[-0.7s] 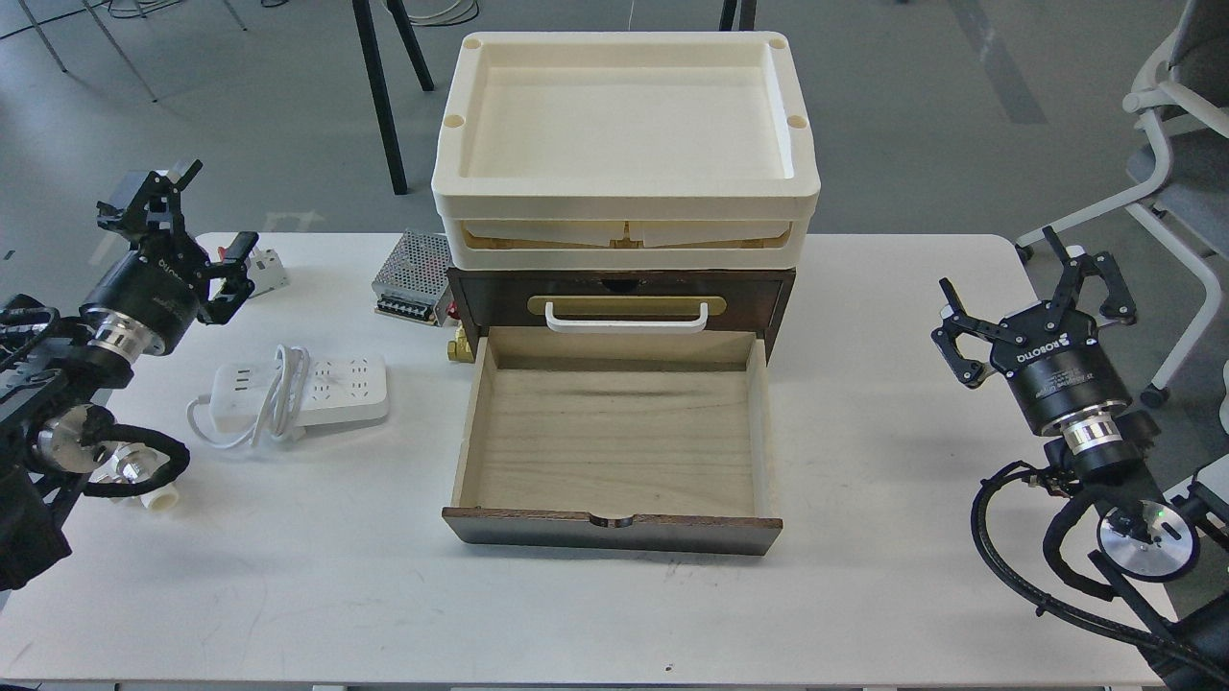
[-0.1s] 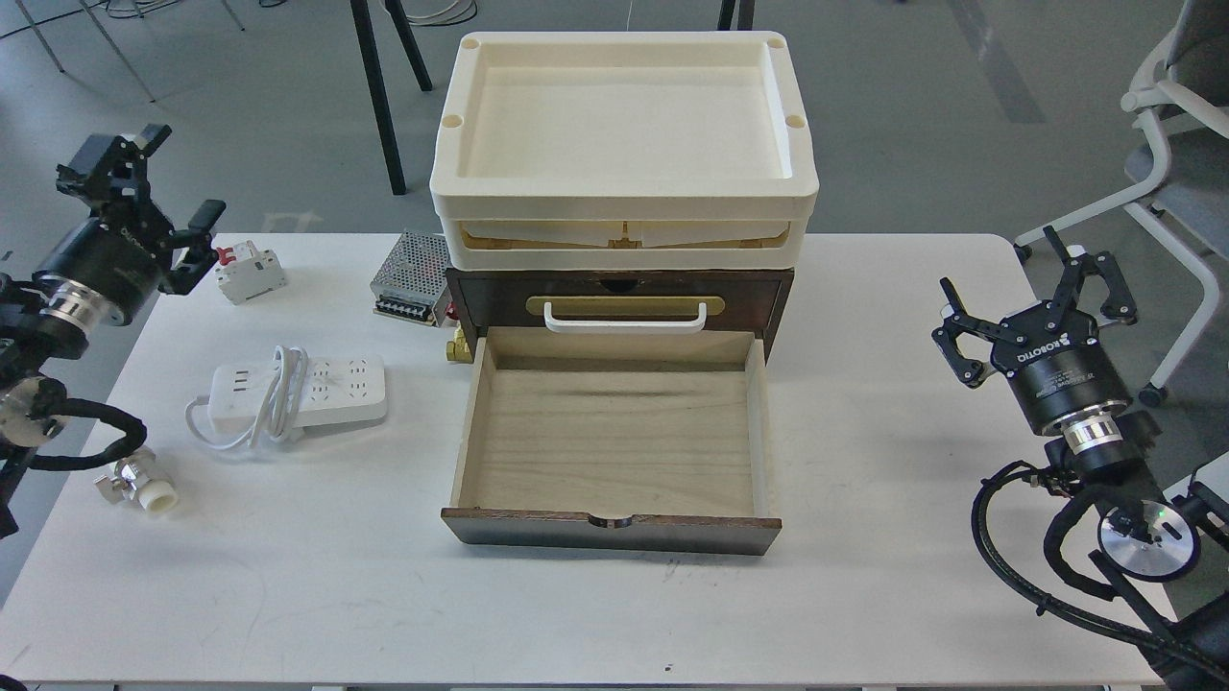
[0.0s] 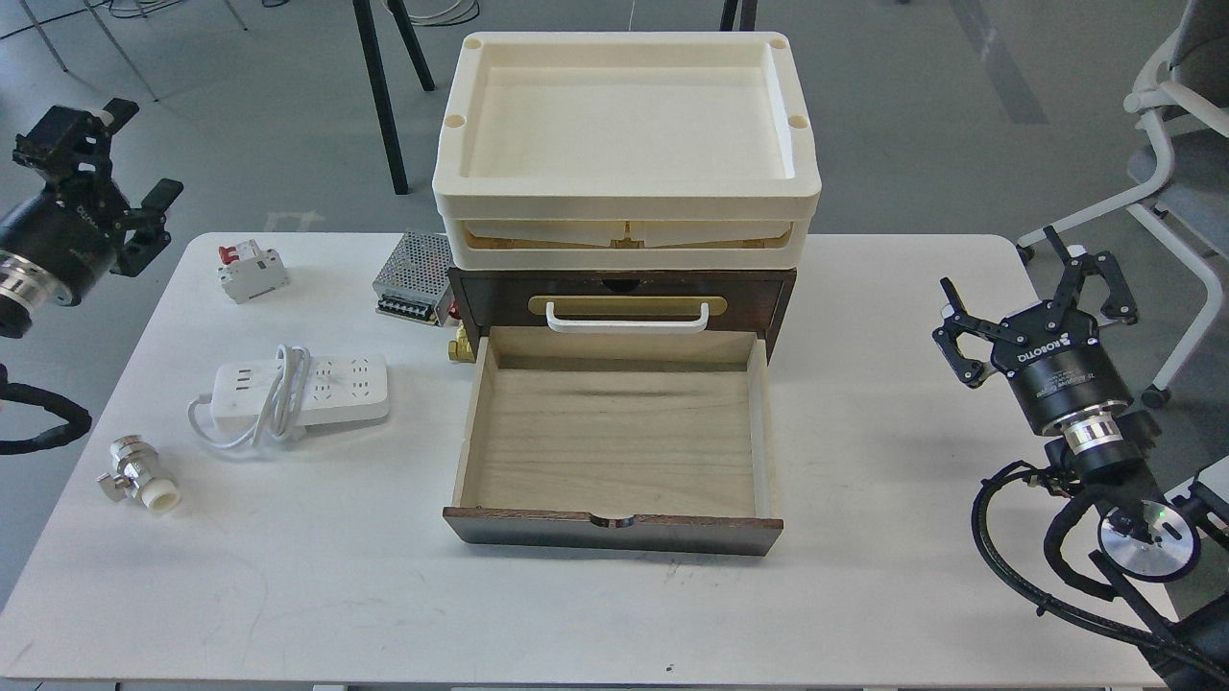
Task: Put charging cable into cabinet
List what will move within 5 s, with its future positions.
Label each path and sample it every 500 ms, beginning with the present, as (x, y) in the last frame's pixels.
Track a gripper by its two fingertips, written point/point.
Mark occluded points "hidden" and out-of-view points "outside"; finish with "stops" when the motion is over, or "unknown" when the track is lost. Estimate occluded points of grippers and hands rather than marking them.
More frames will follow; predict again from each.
white power strip with coiled cable: (294, 393) (294, 393) (294, 393) (294, 393) (289, 391) (285, 388) (214, 303) (87, 162) (104, 60) (305, 7) (551, 221)
robot's left gripper: (144, 122)/(171, 194) (255, 198)/(200, 214) (329, 344)/(275, 311) (295, 377)/(241, 352) (289, 384)/(254, 370) (281, 393)/(281, 393) (269, 337)/(268, 337) (71, 209)/(70, 209) outside outside (601, 203)/(600, 202)

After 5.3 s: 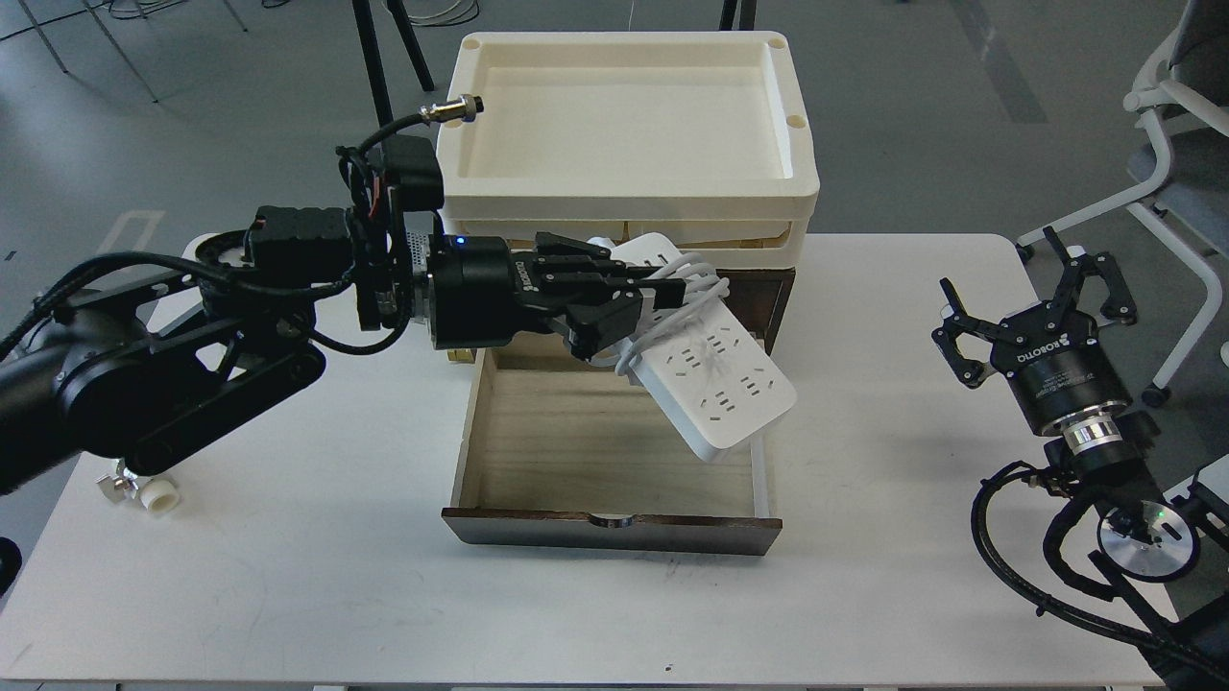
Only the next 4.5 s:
white power strip with coiled cable: (691, 347) (664, 405) (643, 413) (632, 435) stops
robot's left gripper: (665, 304)/(664, 302) (642, 371)/(641, 369) (613, 376)/(611, 374) (607, 405)/(605, 403) (621, 414)/(592, 400) (603, 375)/(565, 365) (359, 241)/(348, 282) (153, 226)/(180, 289) (200, 249)/(233, 310) (205, 246)/(241, 309)

